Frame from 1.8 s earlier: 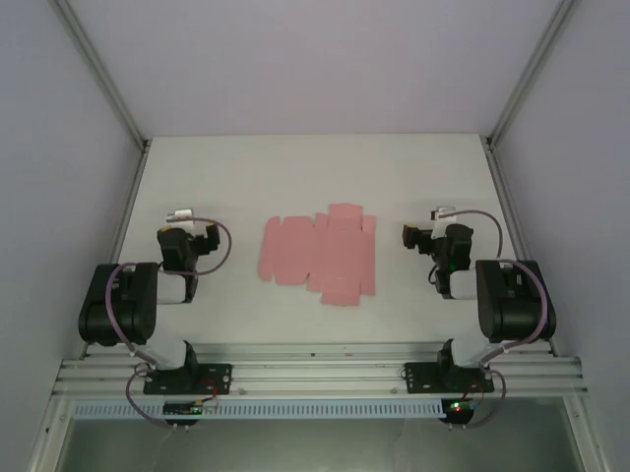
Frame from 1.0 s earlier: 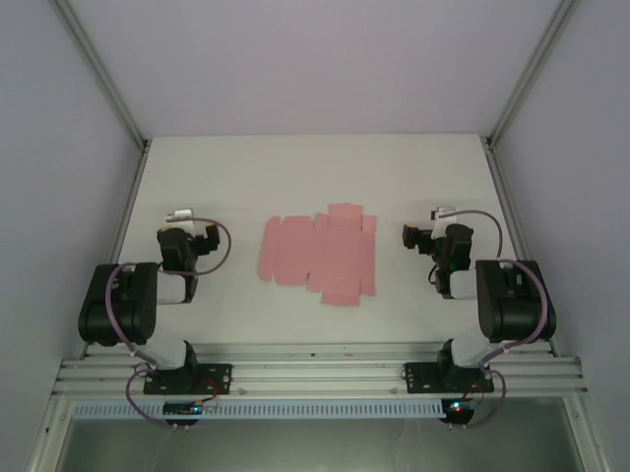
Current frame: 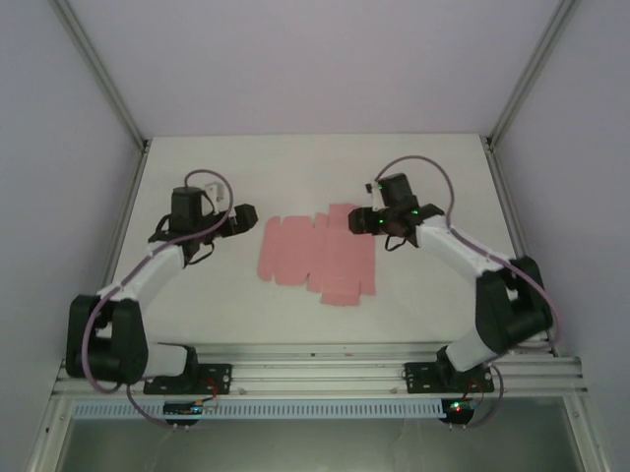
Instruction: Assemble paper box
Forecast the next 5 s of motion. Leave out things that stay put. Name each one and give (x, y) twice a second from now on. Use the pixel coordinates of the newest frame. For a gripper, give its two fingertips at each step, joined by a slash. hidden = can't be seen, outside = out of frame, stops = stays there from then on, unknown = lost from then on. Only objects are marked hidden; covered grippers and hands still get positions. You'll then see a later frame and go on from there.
pink paper box: (321, 253) (321, 253) (319, 248) (320, 228) (324, 208) (326, 204) (320, 204) (315, 224) (326, 261) stops
robot's left gripper: (225, 218)/(252, 211) (256, 241)/(278, 232) (275, 240)/(283, 237) (281, 219)/(281, 219) (285, 205)/(286, 205) (282, 204)/(282, 204) (279, 201)/(279, 201) (241, 226)/(268, 222) (244, 222)/(272, 215) (269, 209)/(295, 209) (286, 216)/(311, 223)
robot's right gripper: (353, 219)/(372, 217) (347, 249)/(361, 249) (344, 244)/(357, 244) (360, 224)/(380, 225) (383, 219)/(397, 213) (382, 218)/(386, 211) (383, 211)/(383, 211) (364, 233)/(364, 233) (370, 234)/(370, 233) (362, 228)/(362, 227) (360, 228)/(360, 227)

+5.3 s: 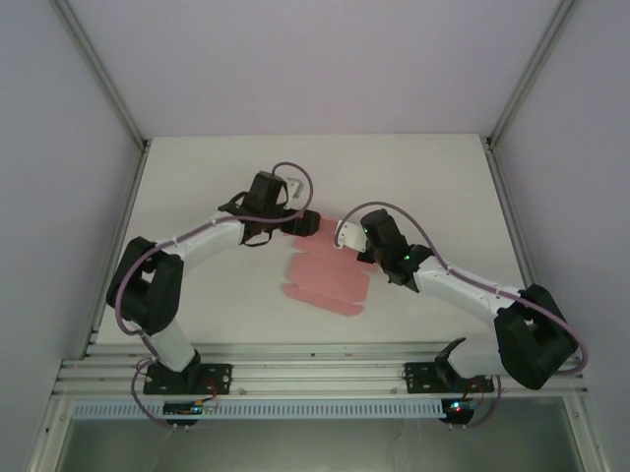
pink paper box: (330, 263) (329, 260) (327, 256) (327, 257) (327, 259) (327, 263) (325, 263) (325, 264) (332, 273) stops
robot's left gripper: (288, 212)/(317, 219) (258, 231)/(284, 228) (281, 238)/(292, 235) (297, 234)/(298, 234) (315, 237)/(318, 238) (297, 237)/(317, 247) (228, 223)/(258, 218) (264, 215)/(287, 213) (294, 228)/(310, 232) (290, 242)/(304, 247) (295, 245)/(308, 252)
robot's right gripper: (361, 228)/(362, 227) (361, 226)/(361, 226) (360, 227)/(361, 226) (363, 228)/(364, 227) (364, 230)/(364, 229) (360, 232)/(361, 231) (359, 230)/(359, 229) (357, 230)/(357, 229) (357, 232)/(358, 231) (356, 229)/(356, 228) (351, 240)/(351, 240)

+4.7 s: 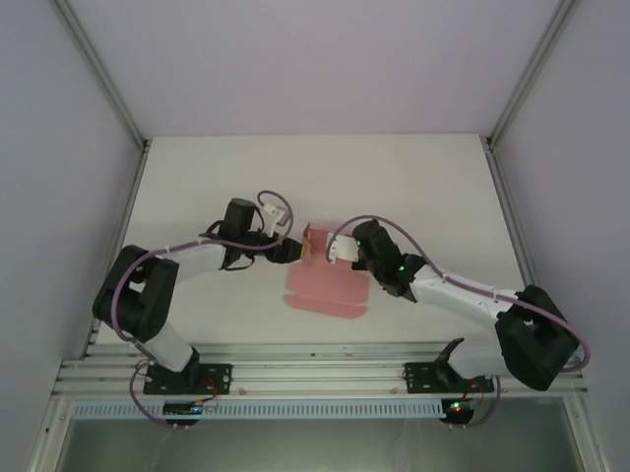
pink paper box: (332, 271) (333, 277) (329, 275) (325, 271) (324, 271) (324, 271) (326, 269) (326, 270) (324, 263) (322, 256) (320, 252)
robot's left gripper: (293, 241)/(305, 248) (297, 244)/(310, 252) (302, 243)/(308, 246) (302, 238)/(303, 238) (300, 238)/(301, 239) (300, 238)/(301, 238) (302, 237)/(303, 238) (302, 237)/(303, 238) (302, 234)/(303, 235) (293, 232)/(294, 232) (286, 227)/(287, 227)
robot's right gripper: (354, 233)/(354, 232) (350, 242)/(350, 242) (347, 245)/(347, 244) (344, 246)/(345, 245) (342, 256)/(352, 233) (356, 225)/(386, 199) (359, 239)/(386, 215) (362, 233)/(391, 210) (355, 236)/(382, 215) (351, 222)/(383, 207) (375, 251)/(407, 242)

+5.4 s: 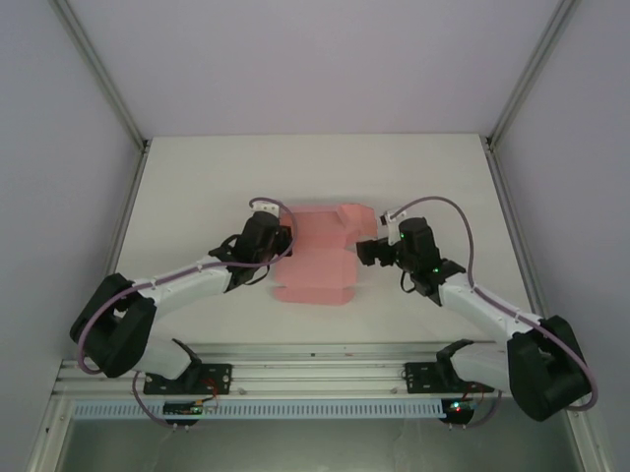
pink paper box: (320, 252) (314, 255) (317, 257) (317, 265) (313, 268) (310, 271) (312, 270) (317, 265) (328, 259) (332, 260) (318, 257)
robot's left gripper: (286, 227)/(287, 227) (283, 229)/(284, 229) (285, 231)/(286, 231) (290, 234)/(291, 234) (291, 237)/(292, 237) (287, 240)/(288, 240) (288, 240)/(289, 240) (289, 239)/(289, 239) (290, 233)/(291, 233) stops
robot's right gripper: (361, 240)/(393, 230) (339, 239)/(370, 227) (379, 239)/(411, 231) (378, 234)/(402, 228) (343, 249)/(363, 237) (348, 249)/(369, 237) (347, 259)/(362, 247) (330, 245)/(341, 236) (350, 219)/(352, 219) (358, 224)/(360, 224) (337, 229)/(369, 221)

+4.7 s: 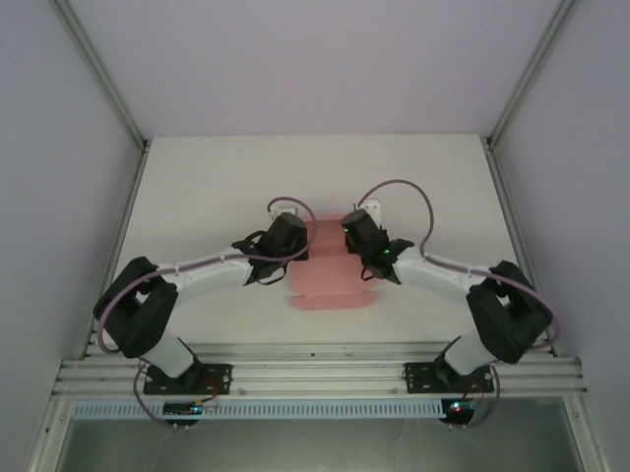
pink paper box: (331, 261) (309, 255) (283, 260) (302, 267) (307, 266) (307, 266) (306, 263) (308, 247) (334, 237) stops
robot's left gripper: (298, 236)/(299, 236) (287, 223)/(287, 223) (297, 220)/(297, 221) (322, 243)/(322, 244) (330, 220)/(330, 251) (255, 188)/(291, 199) (217, 235)/(252, 227) (216, 230)/(251, 222) (229, 220)/(262, 215) (262, 212)/(292, 216) (296, 198)/(310, 207)
robot's right gripper: (356, 226)/(367, 226) (346, 226)/(377, 219) (395, 235)/(427, 238) (403, 245)/(435, 250) (403, 246)/(435, 251) (348, 241)/(373, 225) (316, 253)/(325, 238) (337, 241)/(337, 240) (360, 259)/(360, 259) (347, 238)/(377, 237) (354, 208)/(375, 196)

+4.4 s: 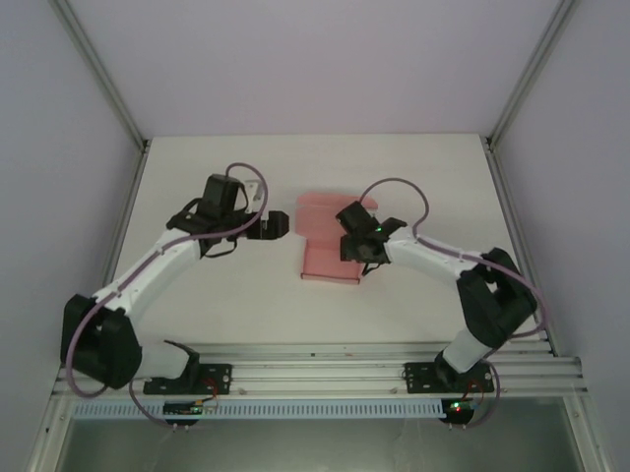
pink paper box: (333, 238) (333, 237) (333, 237) (332, 233) (325, 220) (322, 225) (321, 227) (320, 229) (311, 239) (297, 255) (296, 257)
robot's left gripper: (255, 220)/(285, 221) (291, 196)/(309, 206) (303, 212)/(310, 217) (305, 209)/(305, 209) (301, 194)/(301, 194) (301, 205)/(301, 205) (297, 224)/(298, 224) (292, 239)/(311, 243) (262, 242)/(293, 240) (243, 232)/(268, 216) (270, 245)/(281, 238)
robot's right gripper: (348, 248)/(370, 248) (355, 207)/(380, 196) (358, 219)/(367, 212) (358, 211)/(358, 210) (351, 198)/(352, 198) (348, 204)/(349, 204) (344, 223)/(345, 223) (348, 231)/(350, 231) (342, 235)/(344, 235) (318, 251)/(319, 250) (311, 264)/(319, 257)

